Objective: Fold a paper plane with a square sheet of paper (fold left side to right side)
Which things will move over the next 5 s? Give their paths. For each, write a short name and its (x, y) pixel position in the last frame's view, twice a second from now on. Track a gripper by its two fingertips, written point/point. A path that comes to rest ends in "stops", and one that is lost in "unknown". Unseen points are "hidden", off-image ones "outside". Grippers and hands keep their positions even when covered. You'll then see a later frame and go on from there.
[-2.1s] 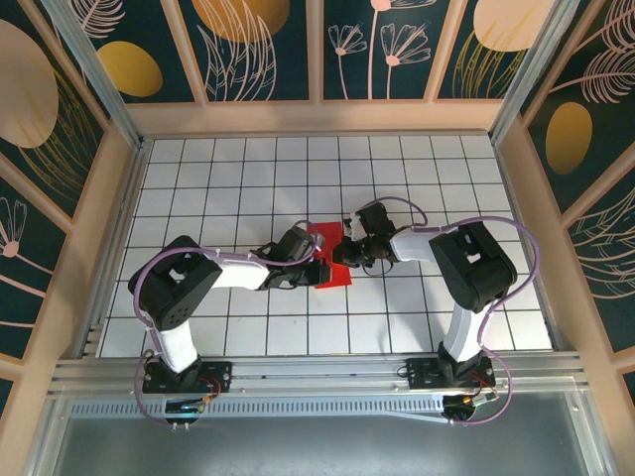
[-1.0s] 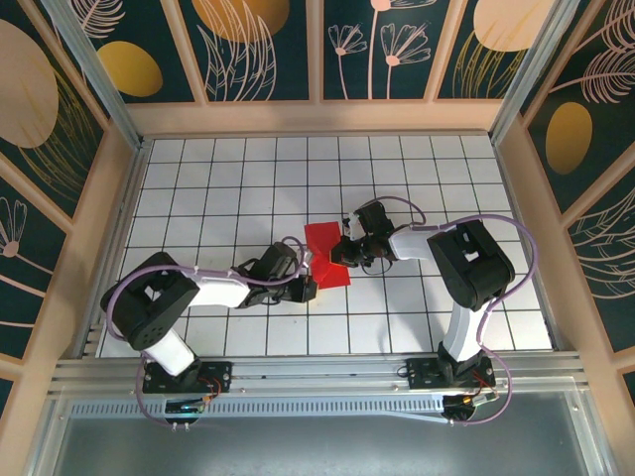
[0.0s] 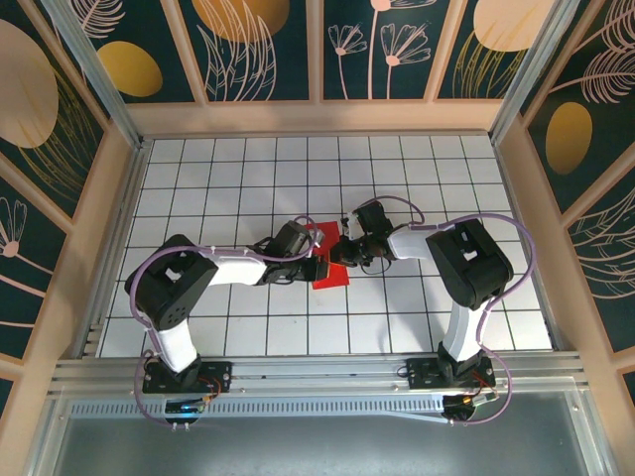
robot's left gripper: (326, 271)/(326, 271) (326, 273)/(326, 273) (317, 287)/(317, 287) (300, 269)/(309, 269) (295, 258)/(310, 255) (311, 254)/(321, 253) (317, 252)/(317, 252) (309, 248)/(309, 248) (303, 252)/(303, 252) (300, 254)/(300, 254) (300, 257)/(300, 257)
robot's right gripper: (330, 261)/(330, 261) (330, 261)/(330, 261) (330, 261)/(330, 261) (329, 257)/(333, 258) (348, 226)/(362, 230) (358, 229)/(372, 234) (358, 235)/(368, 238) (333, 245)/(343, 249) (317, 242)/(326, 245) (314, 245)/(322, 248) (311, 247)/(318, 249)

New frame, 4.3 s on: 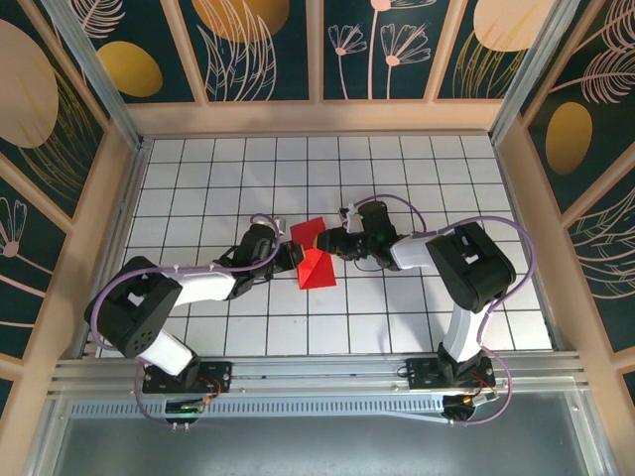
red paper sheet: (314, 254) (315, 251) (316, 248) (316, 245) (315, 226) (313, 207) (311, 187) (311, 192) (311, 195) (305, 217) (301, 238)
robot's left gripper: (301, 251)/(301, 251) (300, 256)/(300, 256) (296, 257)/(300, 256) (264, 237)/(289, 230) (263, 226)/(279, 225) (293, 214)/(301, 214) (302, 210)/(306, 210) (303, 208)/(305, 207) (302, 212)/(302, 212) (300, 227)/(300, 227) (301, 247)/(301, 247)
robot's right gripper: (315, 244)/(323, 248) (312, 245)/(320, 248) (311, 248)/(316, 249) (314, 238)/(314, 238) (338, 182)/(338, 182) (332, 182)/(332, 182) (324, 183)/(324, 183) (321, 185)/(321, 185) (326, 189)/(330, 190) (389, 181)/(414, 188) (418, 198)/(452, 213)

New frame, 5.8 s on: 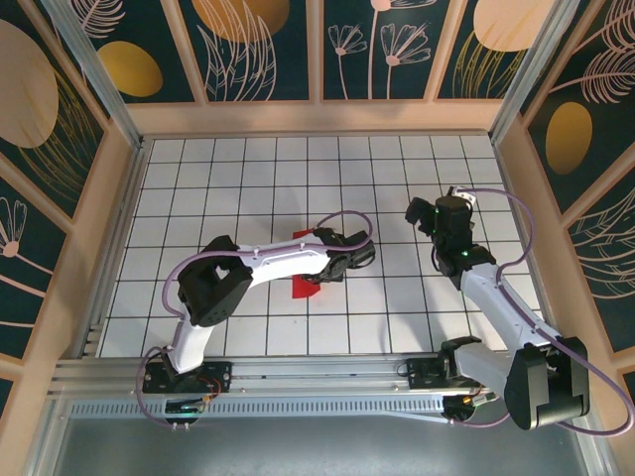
red paper sheet: (308, 263) (325, 263) stops
robot's left gripper: (313, 269)/(316, 269) (334, 267)/(347, 268) (325, 247)/(343, 244) (276, 242)/(292, 234) (271, 246)/(285, 235) (285, 256)/(294, 249) (301, 258)/(312, 252) (303, 266)/(315, 261) (307, 267)/(318, 262) (308, 265)/(316, 262) (312, 261)/(312, 261)
robot's right gripper: (420, 204)/(452, 219) (414, 206)/(446, 219) (397, 213)/(416, 219) (350, 248)/(351, 248) (341, 259)/(341, 259) (342, 264)/(342, 264) (342, 264)/(342, 264) (341, 264)/(342, 264) (341, 264)/(341, 264) (341, 264)/(341, 264) (338, 261)/(344, 262)

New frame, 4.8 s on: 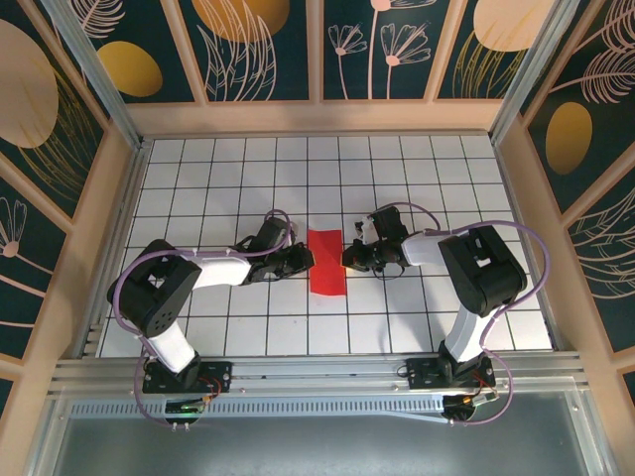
robot's left gripper: (311, 262)/(313, 262) (312, 259)/(312, 259) (312, 258)/(312, 258) (312, 259)/(312, 259) (312, 259)/(312, 259) (310, 260)/(312, 259) (291, 242)/(296, 239) (314, 243)/(315, 242) (317, 253)/(317, 253) stops
robot's right gripper: (341, 264)/(341, 264) (344, 247)/(358, 246) (320, 301)/(337, 286) (318, 298)/(337, 280) (317, 283)/(329, 272) (321, 278)/(322, 278) (321, 279)/(321, 278) (318, 287)/(318, 287) (317, 287)/(318, 287) (323, 284)/(323, 284) (326, 279)/(326, 279)

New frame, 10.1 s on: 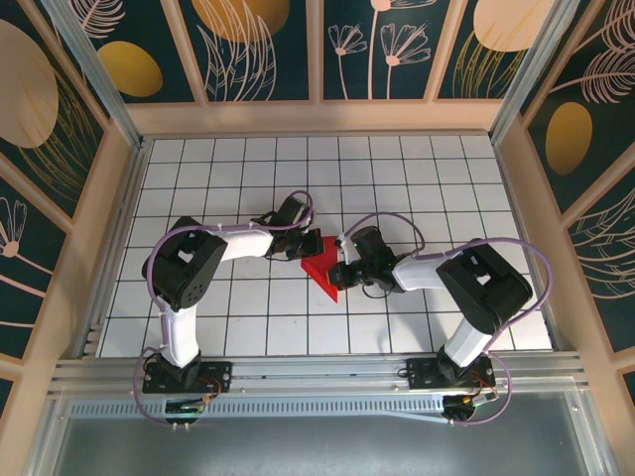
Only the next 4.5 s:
robot's left gripper: (320, 250)/(320, 250) (317, 246)/(318, 246) (299, 235)/(299, 235) (315, 266)/(315, 266) (318, 270)/(318, 270) (315, 272)/(315, 272) stops

